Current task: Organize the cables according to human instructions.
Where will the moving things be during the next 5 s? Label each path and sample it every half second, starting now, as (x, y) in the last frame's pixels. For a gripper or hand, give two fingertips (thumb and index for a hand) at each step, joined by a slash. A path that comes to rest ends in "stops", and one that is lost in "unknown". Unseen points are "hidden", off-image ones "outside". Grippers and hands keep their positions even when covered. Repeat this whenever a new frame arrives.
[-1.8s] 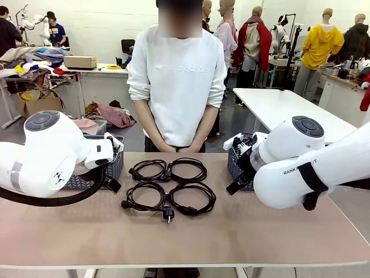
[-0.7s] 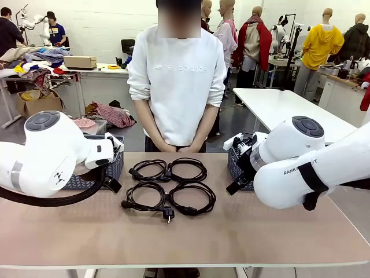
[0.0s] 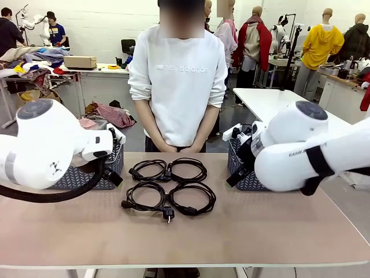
hand on the left: (176, 150)/(176, 158) (150, 152)/(147, 161) (145, 153)/(142, 162) (146, 153)/(143, 162) (148, 152)/(144, 161) (147, 144)/(144, 152) (123, 132)/(119, 142) (100, 137)/(95, 149) stops
hand on the right: (180, 151)/(181, 159) (203, 153)/(206, 162) (207, 153)/(211, 162) (207, 153)/(210, 162) (208, 153)/(210, 162) (208, 152)/(211, 161) (210, 151)/(213, 160) (212, 152)/(215, 160) (213, 152)/(216, 161) (211, 152)/(214, 162) (208, 152)/(211, 162)
robot's left gripper: (118, 185)/(101, 172) (109, 172)/(93, 159) (94, 157)/(80, 146) (82, 150)/(69, 140) (82, 148)/(68, 138) (82, 148)/(68, 138) (83, 148)/(69, 138) (83, 148)/(69, 138) (83, 148)/(69, 138) (86, 149)/(73, 138) (120, 168)/(116, 149)
robot's right gripper: (244, 172)/(229, 185) (250, 156)/(237, 169) (256, 146)/(245, 157) (264, 141)/(256, 150) stops

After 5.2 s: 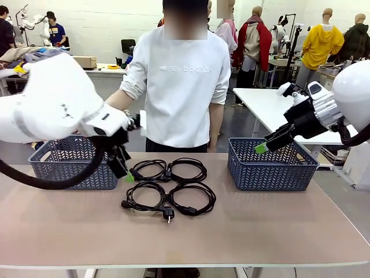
coiled black power cable: (147, 199) (147, 199) (147, 199) (147, 199) (147, 199) (147, 199) (147, 199) (147, 199) (147, 199) (145, 197) (145, 177)
hand on the left: (101, 136)/(95, 148) (100, 135)/(95, 147) (100, 134)/(95, 147) (100, 134)/(95, 147) (101, 134)/(95, 147) (101, 134)/(95, 147) (101, 134)/(95, 147) (101, 134)/(95, 147) (101, 134)/(95, 147) (113, 128)/(109, 140) (154, 120)/(160, 130)
robot's left gripper: (129, 178)/(128, 159) (137, 202)/(140, 183) (137, 202)/(140, 182) (138, 204)/(141, 184) (140, 212)/(145, 193) (143, 214)/(148, 196) (141, 217)/(146, 200) (142, 215)/(145, 205) (144, 210)/(144, 209) (142, 209)/(143, 206) (142, 186)/(143, 183)

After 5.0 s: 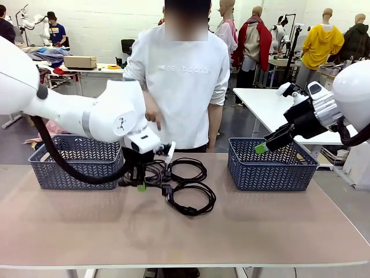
coiled black power cable: (145, 177) (123, 138) (94, 129) (86, 133) (86, 134) (85, 140) (82, 145) (80, 169) stops
hand on the left: (154, 120)/(160, 130) (145, 147)/(142, 156) (145, 152)/(142, 161) stops
robot's left gripper: (142, 186)/(143, 183) (124, 149)/(125, 146) (93, 138)/(92, 135) (85, 142)/(85, 139) (87, 142)/(86, 139) (86, 147)/(86, 144) (82, 151)/(81, 149) (79, 157)/(78, 151) (79, 159)/(76, 147) stops

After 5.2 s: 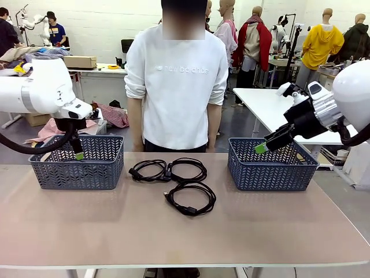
hand on the left: (143, 152)/(140, 162) (143, 152)/(140, 162) (144, 152)/(141, 162) (145, 152)/(141, 162) (145, 151)/(142, 160) (141, 145)/(140, 151) (125, 139)/(122, 147) (108, 133)/(103, 144) (101, 130)/(96, 142) stops
hand on the right: (206, 152)/(209, 162) (206, 152)/(209, 162) (207, 152)/(209, 162) (207, 152)/(209, 162) (208, 152)/(210, 162) (209, 152)/(212, 162) (212, 152)/(214, 161) (214, 152)/(217, 161) (213, 152)/(216, 161) (210, 151)/(213, 160) (209, 151)/(212, 160)
robot's left gripper: (79, 158)/(75, 145) (92, 149)/(87, 137) (104, 154)/(100, 141) (112, 171)/(109, 156) (115, 176)/(113, 160) (115, 175)/(112, 159) (115, 175)/(112, 159) (115, 175)/(112, 159) (115, 176)/(113, 159) (131, 172)/(132, 155) (140, 171)/(141, 156)

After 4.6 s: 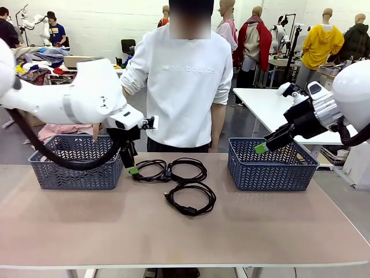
coiled black power cable: (150, 171) (150, 171) (150, 171) (150, 171) (150, 171) (150, 171) (150, 171) (150, 171) (150, 171) (149, 170) (148, 159)
hand on the left: (101, 128)/(95, 142) (101, 127)/(96, 141) (101, 127)/(96, 141) (101, 127)/(95, 141) (101, 128)/(95, 141) (101, 128)/(96, 142) (101, 129)/(96, 142) (101, 129)/(96, 141) (102, 129)/(96, 142) (102, 128)/(97, 141) (122, 121)/(120, 133)
robot's left gripper: (134, 172)/(135, 155) (141, 170)/(142, 156) (141, 171)/(142, 156) (141, 174)/(143, 159) (145, 179)/(148, 165) (145, 183)/(149, 169) (145, 185)/(149, 171) (145, 185)/(148, 174) (147, 183)/(148, 178) (146, 181)/(146, 180) (144, 173)/(145, 171)

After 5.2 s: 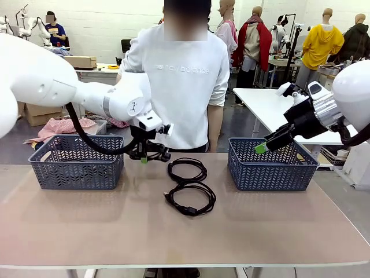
coiled black power cable: (149, 152) (126, 140) (104, 129) (91, 135) (86, 143) (86, 156) (86, 162) stops
hand on the left: (136, 117)/(136, 129) (140, 133)/(138, 144) (143, 149)/(140, 159) (144, 152)/(141, 162) stops
robot's left gripper: (144, 163)/(145, 160) (138, 137)/(138, 135) (102, 134)/(103, 132) (86, 145)/(85, 142) (85, 153)/(84, 151) (84, 155)/(84, 152) (85, 157)/(82, 146) (86, 157)/(82, 143) (86, 156)/(82, 143) (87, 156)/(83, 143) (101, 153)/(96, 139)

